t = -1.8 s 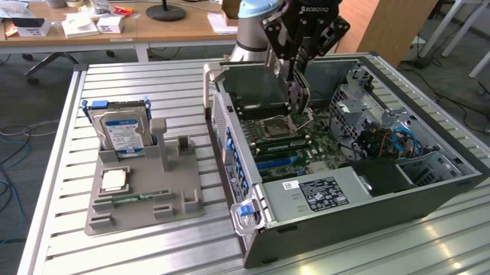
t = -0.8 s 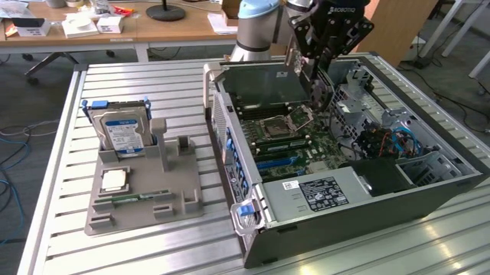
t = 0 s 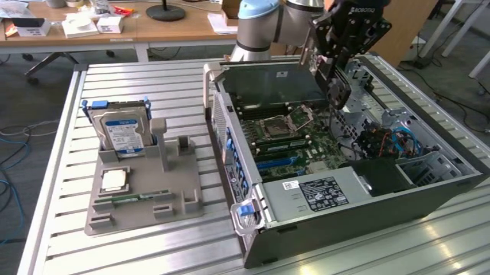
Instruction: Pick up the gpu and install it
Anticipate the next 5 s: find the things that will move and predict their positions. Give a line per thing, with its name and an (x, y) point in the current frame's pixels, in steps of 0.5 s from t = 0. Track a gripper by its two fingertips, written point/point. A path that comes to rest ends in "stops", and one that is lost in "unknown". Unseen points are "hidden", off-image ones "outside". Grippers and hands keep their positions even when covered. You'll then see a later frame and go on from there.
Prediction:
graphics card: (328, 77) (338, 76) (344, 74) (351, 72) (357, 70) (358, 70) (360, 70) (359, 71) (357, 74) (356, 78) (355, 80)
black two-finger gripper: (329, 77)/(336, 75) (338, 76)/(345, 74) (345, 76)/(352, 74) (352, 75)/(359, 73) (358, 75)/(365, 73) (360, 75)/(367, 73) (361, 75)/(368, 73) (360, 76)/(367, 74) (359, 79)/(366, 77) (357, 84)/(364, 81) (356, 86)/(363, 83)

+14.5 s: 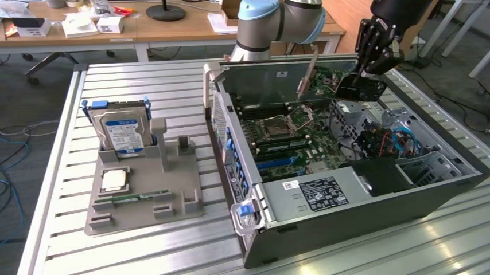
graphics card: (342, 83) (342, 84) (341, 85) (341, 86) (340, 86) (340, 87) (339, 88) (338, 89) (336, 90) (333, 92) (331, 94)
black two-finger gripper: (359, 85)/(358, 80) (359, 85)/(357, 80) (360, 85)/(357, 80) (360, 85)/(357, 80) (360, 85)/(356, 80) (360, 85)/(356, 80) (359, 85)/(355, 81) (358, 86)/(354, 81) (356, 87)/(352, 82) (353, 89)/(349, 84) (350, 91)/(346, 86)

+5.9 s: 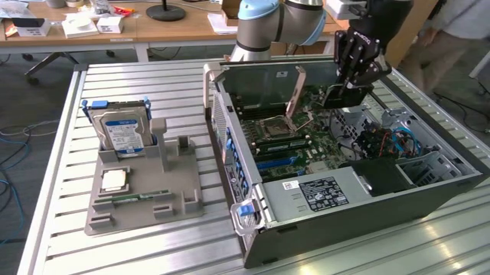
graphics card: (326, 97) (323, 100) (321, 102) (320, 105) (318, 107) (317, 109) (315, 111) (314, 114) (313, 115) stops
black two-finger gripper: (345, 94)/(341, 89) (343, 97)/(339, 92) (341, 100)/(337, 95) (339, 102)/(335, 98) (338, 105)/(334, 100) (336, 107)/(332, 102) (334, 109)/(331, 105) (333, 112)/(329, 107) (332, 113)/(328, 109) stops

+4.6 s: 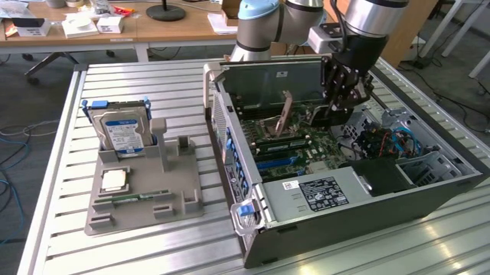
graphics card: (312, 117) (311, 118) (310, 119) (308, 121) (306, 123) (305, 125) (303, 126) (301, 127) (298, 128) stops
black two-finger gripper: (330, 115)/(326, 111) (329, 116)/(325, 112) (328, 118)/(324, 113) (327, 120)/(323, 115) (325, 121)/(321, 117) (323, 124)/(319, 119) (321, 124)/(317, 120) (318, 126)/(314, 121) (315, 127)/(312, 122) stops

